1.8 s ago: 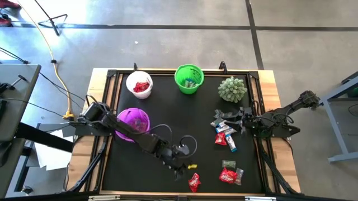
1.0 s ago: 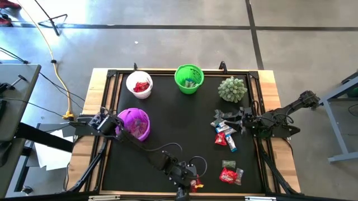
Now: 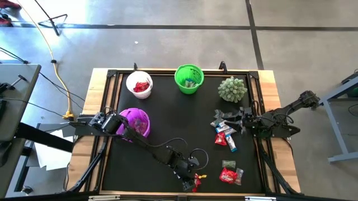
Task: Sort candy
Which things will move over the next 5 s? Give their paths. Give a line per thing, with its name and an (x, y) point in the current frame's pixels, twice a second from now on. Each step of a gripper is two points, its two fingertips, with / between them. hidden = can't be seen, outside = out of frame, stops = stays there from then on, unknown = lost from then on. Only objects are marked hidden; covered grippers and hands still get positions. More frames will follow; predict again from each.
red candy packet: (195, 183) (198, 184) (198, 184) (199, 184) (199, 184) (200, 184) (199, 183) (194, 168) (175, 134) (156, 100) hidden
left gripper: (197, 181)/(188, 190) (198, 183)/(190, 192) (198, 184)/(191, 192) (199, 184)/(192, 192) (199, 184)/(193, 191) (199, 185)/(194, 190) (198, 183)/(195, 185) (193, 167)/(191, 170) (175, 135)/(173, 138) (157, 103)/(155, 106) (144, 89)/(142, 91)

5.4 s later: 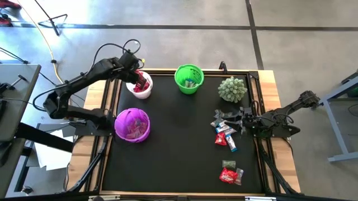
red candy packet: (140, 79) (140, 79) (141, 85) (141, 86) (141, 85) (142, 85) (142, 85) (142, 85) hidden hidden hidden
left gripper: (142, 80)/(139, 82) (142, 80)/(139, 82) (147, 78)/(140, 86) (163, 87)/(153, 92) (179, 115)/(173, 121) (190, 134)/(187, 141) (192, 133)/(190, 142) (185, 122)/(183, 132) (172, 110)/(172, 120) (167, 102)/(167, 110) (172, 98)/(173, 106)
right gripper: (224, 122)/(223, 117) (224, 122)/(223, 117) (224, 122)/(223, 117) (224, 122)/(223, 117) (224, 122)/(223, 117) (224, 122)/(223, 117) (224, 122)/(223, 117) (225, 120)/(223, 115) (225, 116)/(225, 111) (227, 112)/(228, 107) (230, 110)/(231, 105)

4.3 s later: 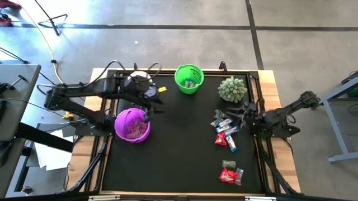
blue and white candy bar: (230, 143) (230, 143) (230, 143) (230, 143) (230, 143) (230, 143) (230, 143) (230, 142) (230, 141) (228, 142) (221, 133)
left gripper: (164, 103)/(164, 112) (170, 99)/(171, 108) (176, 95)/(177, 103) (178, 96)/(180, 103) (173, 96)/(174, 104) (162, 90)/(163, 99) (157, 87)/(159, 94) stops
right gripper: (225, 113)/(227, 108) (228, 111)/(230, 106) (231, 109)/(234, 104) (240, 114)/(240, 108) (241, 122)/(239, 114) (233, 131)/(230, 122) (231, 138)/(227, 130) (232, 142)/(226, 135) (231, 142)/(225, 138) (229, 141)/(225, 139) (222, 132)/(219, 132)

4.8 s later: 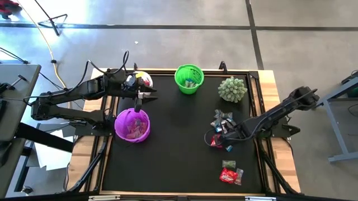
blue and white candy bar: (225, 142) (215, 120) (205, 98) (195, 75) (192, 78) (189, 81) stops
left gripper: (157, 90)/(159, 98) (156, 85)/(157, 92) (154, 79)/(156, 86) (152, 73)/(154, 80) (152, 75)/(154, 82) (153, 77)/(154, 83) (155, 82)/(155, 90) (157, 93)/(156, 100) (157, 99)/(156, 106) stops
right gripper: (227, 141)/(223, 140) (216, 120)/(214, 119) (206, 99)/(204, 97) (195, 79)/(195, 75) (204, 87)/(204, 81) (214, 95)/(214, 87) (224, 114)/(221, 107) (230, 130)/(225, 122) (230, 135)/(226, 127) (231, 135)/(228, 128) (231, 134)/(229, 129)

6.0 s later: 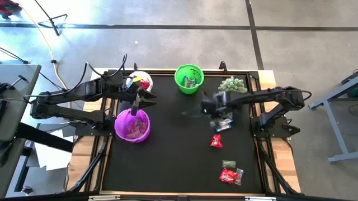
blue and white candy bar: (215, 120) (199, 87) (189, 73) (189, 82) stops
blue and white candy bar: (225, 122) (225, 122) (225, 122) (225, 122) (225, 122) (225, 122) hidden (222, 124) (213, 120) (194, 81) (187, 68)
right gripper: (216, 121)/(214, 117) (200, 89)/(198, 86) (192, 74)/(190, 70) (203, 88)/(200, 79) (220, 111)/(216, 102) (227, 128)/(223, 120) (225, 128)/(222, 121) (223, 127)/(221, 122) (215, 121)/(212, 118) (196, 83)/(195, 80) (189, 72)/(187, 69)

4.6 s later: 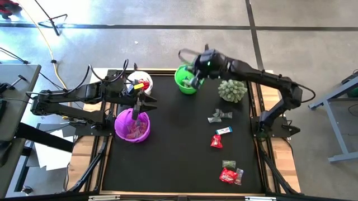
blue and white candy bar: (190, 71) (188, 71) (190, 82) stops
blue and white candy bar: (224, 131) (224, 131) (224, 131) (224, 131) (224, 131) (224, 131) (224, 131) (224, 131) (221, 126) (210, 102) (198, 78)
left gripper: (157, 100)/(157, 108) (158, 99)/(158, 107) (158, 99)/(158, 107) (157, 100)/(157, 108) (157, 102)/(157, 109) (157, 102)/(157, 110) (162, 100)/(163, 107) (167, 98)/(168, 105) (170, 97)/(171, 104) (167, 101)/(167, 108) (163, 105)/(162, 112)
right gripper: (192, 74)/(191, 71) (190, 74)/(187, 70) (194, 83)/(190, 76) (205, 98)/(202, 89) (215, 117)/(211, 109) (223, 132)/(219, 125) (224, 133)/(220, 126) (224, 133)/(222, 128) (223, 128)/(220, 124) (211, 105)/(209, 102) (200, 82)/(199, 79)

